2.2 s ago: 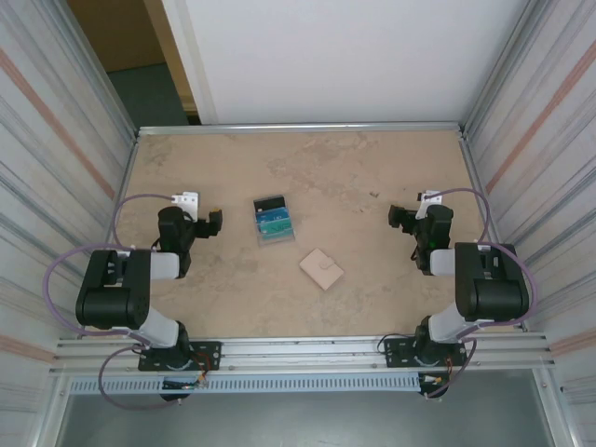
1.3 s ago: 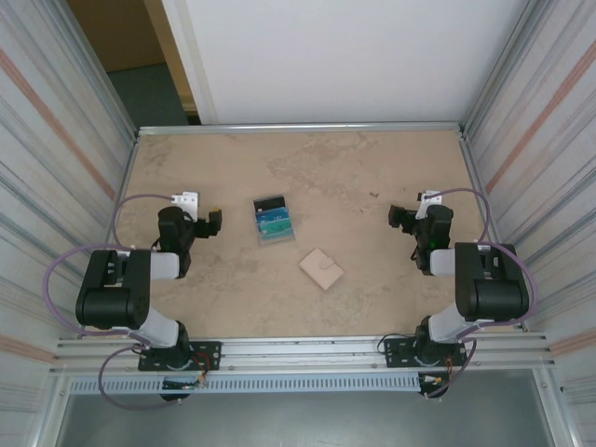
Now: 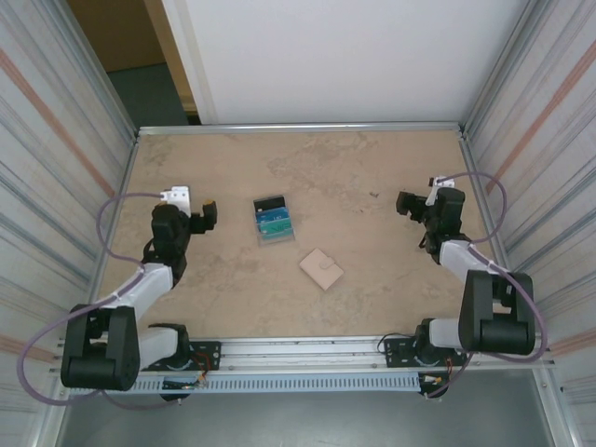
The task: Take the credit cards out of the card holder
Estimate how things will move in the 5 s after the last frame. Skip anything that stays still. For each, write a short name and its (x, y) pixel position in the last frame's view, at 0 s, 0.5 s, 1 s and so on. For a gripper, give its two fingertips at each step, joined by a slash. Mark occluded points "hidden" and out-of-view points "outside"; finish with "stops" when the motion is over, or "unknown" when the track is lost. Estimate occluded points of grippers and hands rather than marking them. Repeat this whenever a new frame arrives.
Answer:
pink card holder: (321, 269) (321, 269) (321, 269) (321, 269) (321, 269) (321, 269) (320, 262) (315, 241) (313, 228) stops
robot's left gripper: (174, 202)/(208, 201) (198, 204)/(231, 204) (193, 210)/(224, 205) (190, 211)/(222, 203) (191, 214)/(222, 205) (189, 214)/(220, 203) (191, 208)/(222, 197) (243, 215)/(271, 213) (280, 222)/(300, 223) (296, 215)/(309, 215) (307, 212)/(310, 213)
robot's right gripper: (407, 192)/(438, 198) (368, 205)/(399, 208) (336, 240)/(366, 238) (317, 267)/(345, 259) (312, 276)/(339, 262) (315, 277)/(339, 264) (317, 271)/(335, 261) (312, 249)/(328, 242) (306, 235)/(322, 228) (305, 232)/(321, 225) (303, 230)/(326, 220)

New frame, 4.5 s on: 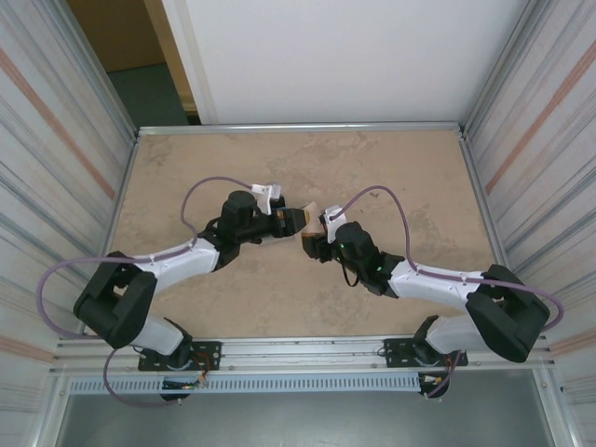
pink card holder: (313, 223) (311, 226) (310, 231) (310, 238) (310, 244) (315, 237) (318, 229) (318, 227) (315, 222) (305, 212) (302, 206)
robot's left gripper: (296, 215)/(309, 215) (307, 212)/(310, 213) (303, 219)/(305, 222) (307, 230)/(308, 234) (308, 232)/(309, 235) (300, 222)/(303, 236) (303, 231)/(307, 244) (313, 238)/(315, 245) (313, 236)/(314, 239) (300, 226)/(303, 228) (299, 221)/(302, 222)
robot's right gripper: (305, 232)/(321, 225) (303, 231)/(326, 220) (329, 208)/(351, 197) (325, 233)/(332, 222) (314, 238)/(316, 234) (322, 226)/(323, 224) (325, 221)/(326, 220) (325, 219)/(326, 218) (324, 219)/(330, 213) (331, 210)/(342, 208) (308, 208)/(319, 206)

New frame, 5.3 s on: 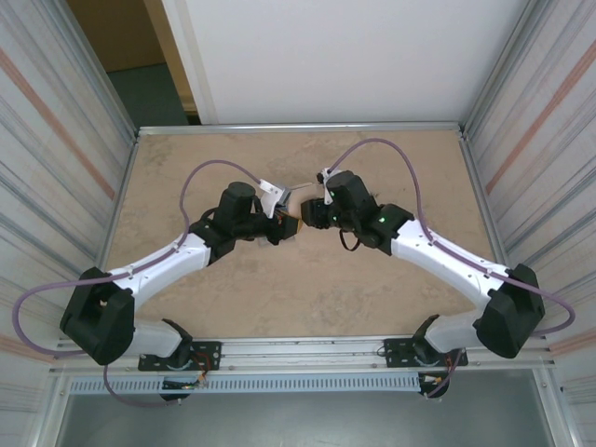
robot's right gripper: (304, 205)/(317, 203) (304, 205)/(316, 203) (307, 204)/(313, 203) (310, 204)/(311, 204) (312, 204)/(312, 204) (322, 202)/(322, 202) (328, 202)/(341, 202) (318, 206)/(342, 200) (328, 210)/(342, 205) (326, 210)/(333, 205) (320, 217)/(324, 209)

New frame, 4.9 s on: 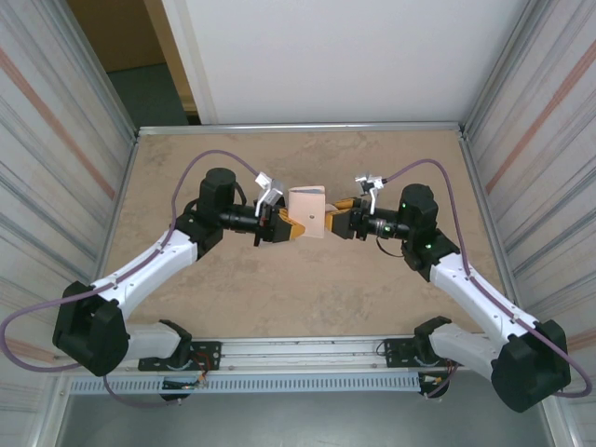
pink card holder: (306, 212) (303, 216) (306, 216) (316, 212) (319, 211) (322, 210) (323, 209) (324, 209) stops
robot's left gripper: (304, 227)/(304, 230) (303, 228)/(303, 231) (306, 218)/(309, 233) (315, 212)/(324, 233) (321, 208)/(331, 222) (321, 210)/(328, 218) (324, 211)/(328, 217) (324, 212)/(328, 221) (322, 216)/(324, 218) stops
robot's right gripper: (321, 215)/(326, 208) (319, 215)/(319, 215) (324, 216)/(324, 215) (336, 212)/(337, 211) (341, 211)/(342, 211) (344, 211)/(345, 211) (342, 211)/(345, 209) (346, 208)/(347, 208) (355, 208)/(355, 207) (344, 213)/(348, 211) (344, 214)/(350, 212)

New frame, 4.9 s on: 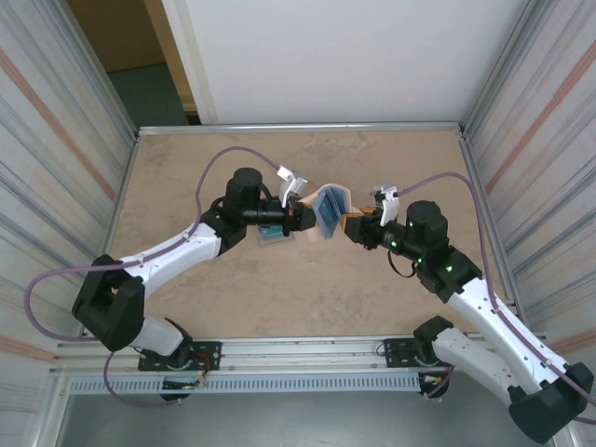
pink card holder: (327, 211) (327, 212) (327, 212) (327, 214) (329, 216) (330, 218) (334, 218) stops
robot's left gripper: (326, 214)/(326, 215) (326, 215)/(327, 216) (328, 215)/(329, 216) (329, 216)/(330, 217) (330, 220)/(331, 221) (332, 223)/(332, 224) (332, 221)/(333, 227) (331, 218)/(334, 232) (331, 219)/(333, 235) (330, 215)/(334, 223) (331, 218)/(332, 219)
robot's right gripper: (343, 214)/(350, 211) (349, 213)/(350, 213) (348, 217)/(349, 216) (347, 217)/(348, 217) (349, 214)/(353, 212) (346, 214)/(355, 209) (351, 210)/(352, 210) (361, 209)/(362, 209) (363, 209)/(364, 209) (361, 206)/(363, 206) (349, 216)/(353, 216)

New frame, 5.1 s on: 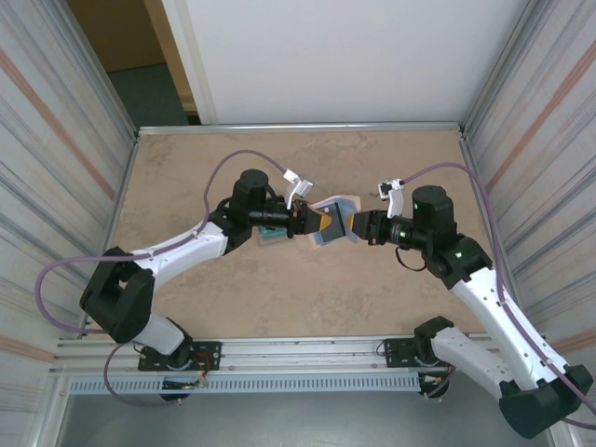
pink card holder: (334, 221) (333, 221) (331, 243) (328, 264) (327, 269) (325, 269) stops
robot's left gripper: (330, 218)/(331, 220) (329, 218)/(330, 220) (320, 243)/(322, 245) (318, 264)/(320, 264) (319, 271)/(321, 271) (310, 266)/(320, 266) (290, 258)/(309, 262) (277, 262)/(297, 264) (288, 264)/(302, 263) (295, 265)/(304, 265) (294, 265)/(305, 265)
robot's right gripper: (348, 217)/(351, 217) (345, 217)/(347, 217) (345, 220)/(368, 220) (346, 213)/(374, 214) (352, 216)/(382, 219) (354, 215)/(384, 219) (357, 216)/(387, 222) (351, 238)/(370, 243) (331, 259)/(340, 262) (324, 265)/(328, 267) (324, 268)/(327, 269)

